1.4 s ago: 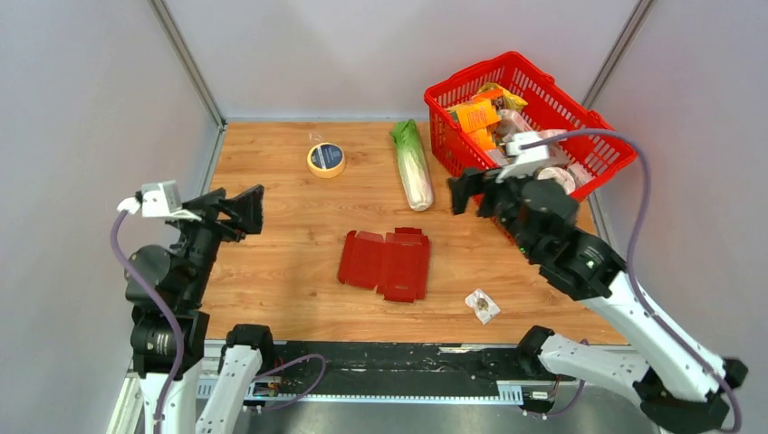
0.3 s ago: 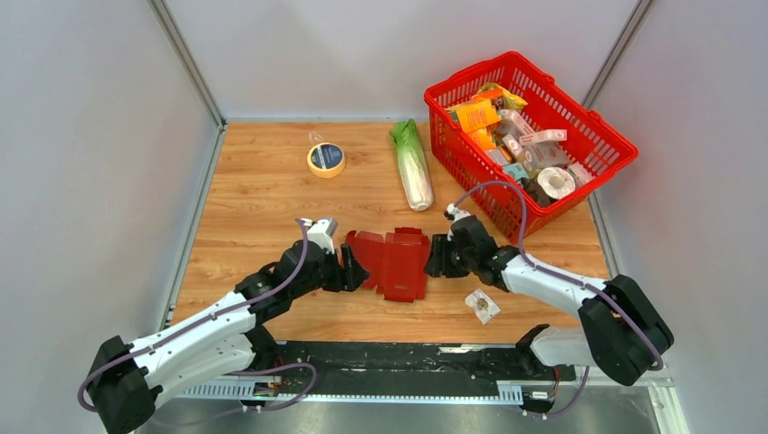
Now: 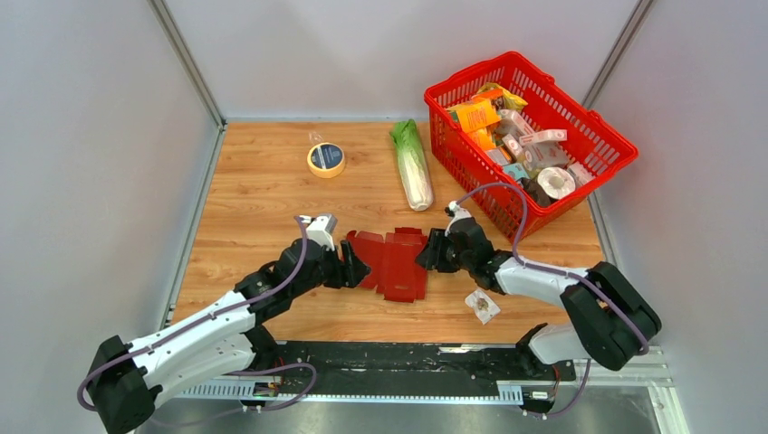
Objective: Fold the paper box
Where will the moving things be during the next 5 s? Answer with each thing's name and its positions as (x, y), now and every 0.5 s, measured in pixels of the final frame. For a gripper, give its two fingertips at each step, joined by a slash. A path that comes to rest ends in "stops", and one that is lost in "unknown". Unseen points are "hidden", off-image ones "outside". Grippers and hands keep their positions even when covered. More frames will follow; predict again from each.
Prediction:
red paper box: (385, 264) (371, 258) (357, 252) (353, 257) (357, 269) (360, 281) (367, 283) (372, 284) stops
robot's left gripper: (351, 266)/(369, 268) (345, 260)/(364, 263) (331, 234)/(356, 242) (320, 214)/(337, 222) (332, 231)/(347, 244) (346, 244)/(346, 244) (355, 247)/(355, 247) (348, 236)/(354, 242) (350, 208)/(354, 210) (363, 213)/(365, 214) (385, 229)/(385, 229)
robot's right gripper: (416, 259)/(428, 260) (410, 254)/(414, 255) (396, 240)/(396, 240) (375, 235)/(375, 235) (376, 242)/(376, 242) stops

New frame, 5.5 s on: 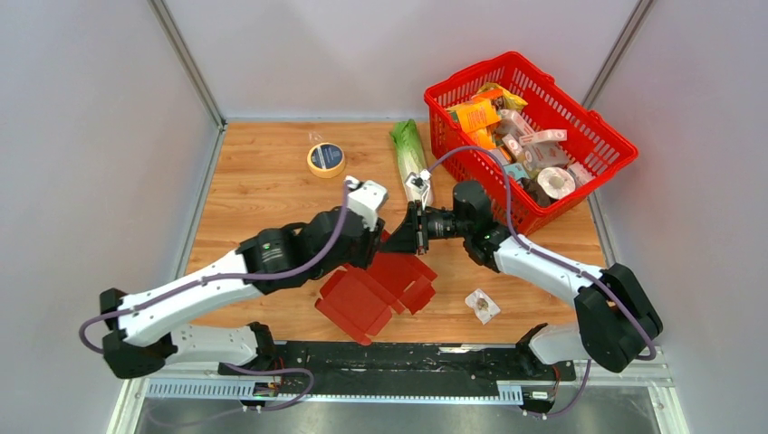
robot's left gripper: (371, 237)/(381, 243) (333, 250)/(333, 250) (337, 251)/(337, 251) (334, 251)/(334, 251) (343, 251)/(343, 251) (358, 258)/(358, 258) (349, 234)/(360, 239) (368, 230)/(378, 236) (375, 239)/(377, 240) (364, 246)/(364, 246) (348, 248)/(348, 248)
robot's right gripper: (379, 247)/(379, 247) (380, 245)/(380, 245) (380, 243)/(380, 243) (380, 241)/(380, 241) (380, 242)/(380, 242) (381, 241)/(381, 241) (376, 249)/(376, 249) (376, 253)/(376, 253) (376, 253)/(376, 253) (371, 250)/(380, 243) (379, 238)/(404, 248)

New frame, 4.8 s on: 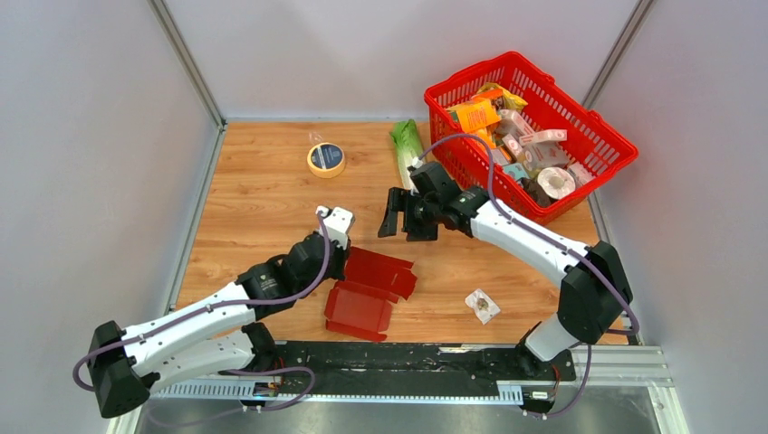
red paper box: (368, 293) (364, 286) (364, 281) (366, 277) (374, 270) (379, 264) (379, 265) (382, 264) (388, 264) (392, 252) (393, 248)
robot's left gripper: (349, 250)/(349, 250) (342, 243)/(342, 243) (342, 240)/(342, 240) (343, 236)/(343, 236) (346, 232)/(346, 232) (346, 231)/(346, 231) (346, 230)/(346, 230) (347, 232)/(347, 232) (329, 237)/(347, 238) (322, 263)/(334, 264) (329, 264)/(342, 266)
robot's right gripper: (381, 235)/(408, 239) (382, 243)/(399, 261) (380, 229)/(400, 254) (368, 236)/(382, 260) (368, 230)/(378, 252) (372, 220)/(380, 240) (374, 223)/(378, 234) (376, 226)/(376, 228) (375, 226)/(375, 226) (375, 222)/(375, 222) (381, 225)/(381, 226)

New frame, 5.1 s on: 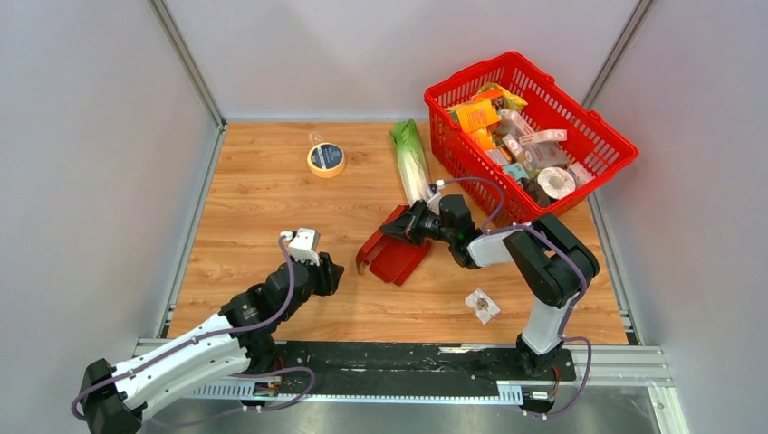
red paper box: (394, 248) (395, 252) (396, 250) (397, 249) (397, 249) (397, 247) (399, 247) (405, 255) (408, 262) (399, 257) (394, 254)
robot's left gripper: (330, 264)/(342, 267) (339, 263)/(350, 267) (352, 264)/(361, 268) (357, 259)/(369, 263) (353, 260)/(369, 265) (353, 248)/(367, 251) (355, 244)/(368, 245) (359, 240)/(366, 240) (357, 247)/(372, 248) (336, 250)/(350, 251) (340, 262)/(353, 265)

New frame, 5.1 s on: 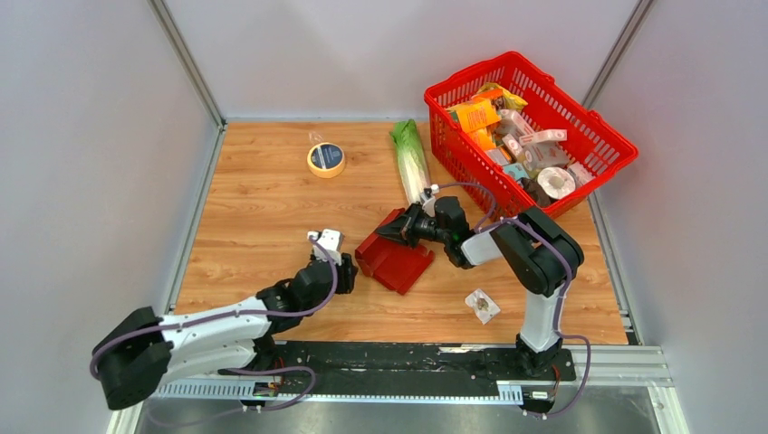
red paper box: (394, 254) (399, 253) (403, 254) (402, 256) (402, 257) (402, 257) (401, 257) (400, 259) (398, 264) (395, 269) (395, 270)
robot's left gripper: (343, 263)/(356, 267) (358, 253)/(371, 257) (364, 255)/(373, 258) (361, 258)/(373, 261) (360, 255)/(370, 258) (363, 253)/(371, 254) (363, 248)/(363, 248) (363, 246)/(363, 246) (364, 248)/(364, 248) (355, 261)/(365, 262) (363, 256)/(366, 256)
robot's right gripper: (375, 230)/(376, 230) (376, 231)/(376, 231) (380, 232)/(380, 232) (381, 233)/(381, 233) (384, 236)/(384, 236) (387, 237)/(387, 238) (389, 238)/(389, 238) (390, 241)/(390, 241) stops

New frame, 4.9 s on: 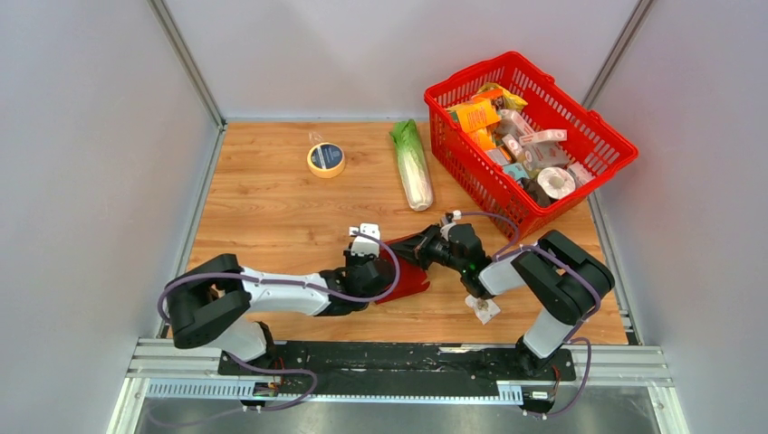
red paper box: (396, 269) (389, 276) (380, 287) (368, 302) (368, 301) (367, 299) (366, 296) (361, 293) stops
robot's left gripper: (363, 257)/(369, 257) (362, 251)/(362, 251) (350, 270)/(350, 270) (340, 283)/(340, 283) (339, 283)/(339, 283) (339, 281)/(339, 281) (338, 280)/(338, 280) (333, 278)/(333, 278) stops
robot's right gripper: (388, 246)/(388, 246) (391, 244)/(396, 255) (416, 251)/(436, 248) (407, 265)/(408, 265) (400, 270)/(400, 270) (393, 275)/(394, 275) (384, 271)/(384, 271) (397, 275)/(397, 275) (397, 279)/(397, 279) (395, 281)/(395, 281) (381, 277)/(382, 277)

